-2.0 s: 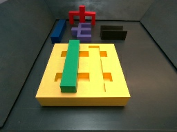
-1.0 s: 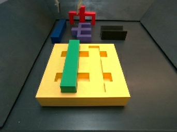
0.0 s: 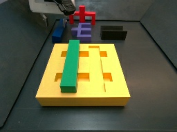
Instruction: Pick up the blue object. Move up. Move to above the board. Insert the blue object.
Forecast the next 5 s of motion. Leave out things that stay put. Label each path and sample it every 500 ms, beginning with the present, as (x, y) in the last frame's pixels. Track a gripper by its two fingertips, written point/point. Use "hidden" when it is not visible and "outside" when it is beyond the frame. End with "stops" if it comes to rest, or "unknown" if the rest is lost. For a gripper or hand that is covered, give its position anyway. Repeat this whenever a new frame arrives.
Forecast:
robot gripper: (47, 26)/(64, 28) (48, 28)/(66, 29) (50, 29)/(67, 30) (50, 30)/(68, 31) (50, 31)/(68, 31) (51, 29)/(68, 30) (51, 30)/(68, 30) (53, 32)/(69, 32) (51, 30)/(68, 29) (53, 30)/(67, 29) (55, 30)/(66, 30)

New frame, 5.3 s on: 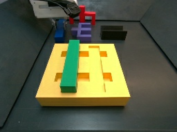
blue rectangular bar: (60, 31) (60, 31) (60, 25) hidden hidden hidden hidden hidden (98, 22) (102, 46) (101, 57)
robot gripper: (56, 30)/(65, 30) (56, 31)/(65, 30) (56, 23)/(65, 23) outside outside outside outside outside (88, 13)/(108, 14) (92, 40)/(110, 41) (92, 52)/(109, 52)

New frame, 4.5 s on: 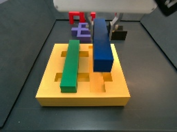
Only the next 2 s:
blue rectangular bar: (102, 46) (101, 57) (100, 65) (97, 66) (97, 66)
robot gripper: (92, 40)/(110, 41) (92, 52)/(109, 52) (92, 60)/(107, 60) (89, 61)/(104, 61) (88, 62)/(103, 62)

